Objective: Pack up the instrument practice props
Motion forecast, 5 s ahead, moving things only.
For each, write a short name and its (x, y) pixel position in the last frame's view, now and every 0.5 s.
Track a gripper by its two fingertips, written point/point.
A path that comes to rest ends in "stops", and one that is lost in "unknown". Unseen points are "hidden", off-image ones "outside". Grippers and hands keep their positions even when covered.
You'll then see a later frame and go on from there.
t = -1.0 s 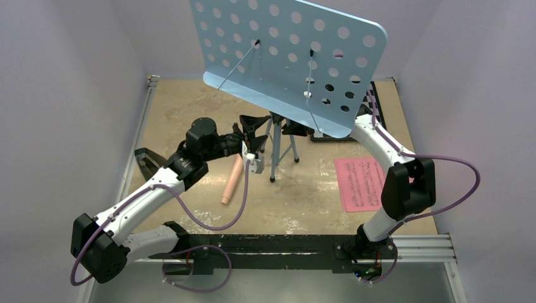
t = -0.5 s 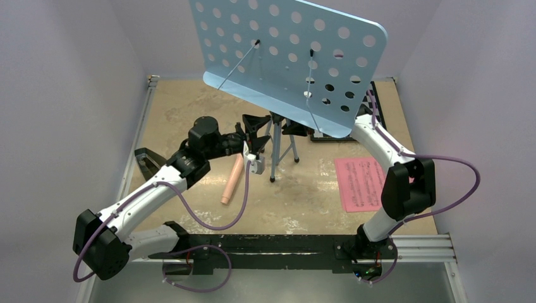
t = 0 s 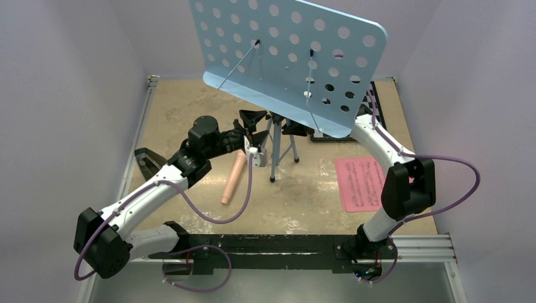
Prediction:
light blue music stand: (286, 77) (287, 77) (287, 77) (290, 79) (293, 81) (286, 78) (280, 75) (271, 87) (270, 110) (273, 115) (278, 122)
robot's left gripper: (265, 112)/(268, 130) (255, 130)/(260, 148) (270, 135)/(276, 149) (276, 137)/(279, 142) (277, 138)/(279, 142) (276, 137)/(278, 142) (270, 137)/(272, 142) (272, 143)/(272, 143) (268, 155)/(268, 155) (251, 163)/(255, 179) (247, 180)/(253, 195)
robot's right gripper: (282, 132)/(282, 130) (282, 132)/(282, 130) (282, 132)/(282, 129) (284, 143)/(285, 127) (287, 121)/(291, 105) (275, 112)/(275, 104) (268, 100)/(268, 99) (264, 100)/(265, 101) (265, 123)/(267, 124) (267, 125)/(268, 126) (271, 134)/(273, 137)

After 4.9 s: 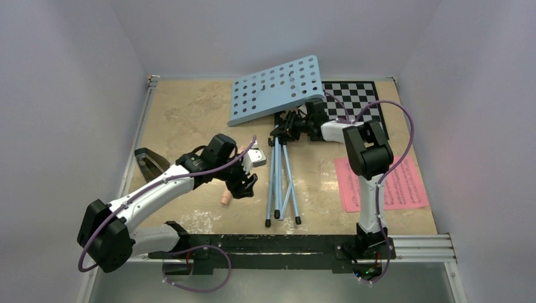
light blue music stand: (278, 121) (276, 124) (264, 126) (256, 127) (256, 126) (255, 126) (255, 126) (254, 126) (258, 130) stops
robot's left gripper: (247, 180)/(253, 194) (246, 178)/(255, 197) (244, 176)/(254, 196) (244, 173)/(254, 192) (245, 166)/(259, 176) (248, 180)/(262, 183) (220, 151)/(239, 159) (193, 144)/(217, 154) (195, 146)/(218, 157) (195, 148)/(218, 159) (190, 150)/(213, 163)
robot's right gripper: (270, 134)/(272, 136) (272, 136)/(276, 140) (261, 131)/(273, 143) (280, 124)/(293, 131) (278, 141)/(291, 144) (263, 168)/(278, 168) (252, 175)/(272, 169) (259, 175)/(266, 174) (247, 178)/(256, 181) (241, 177)/(262, 179) (280, 128)/(303, 122)

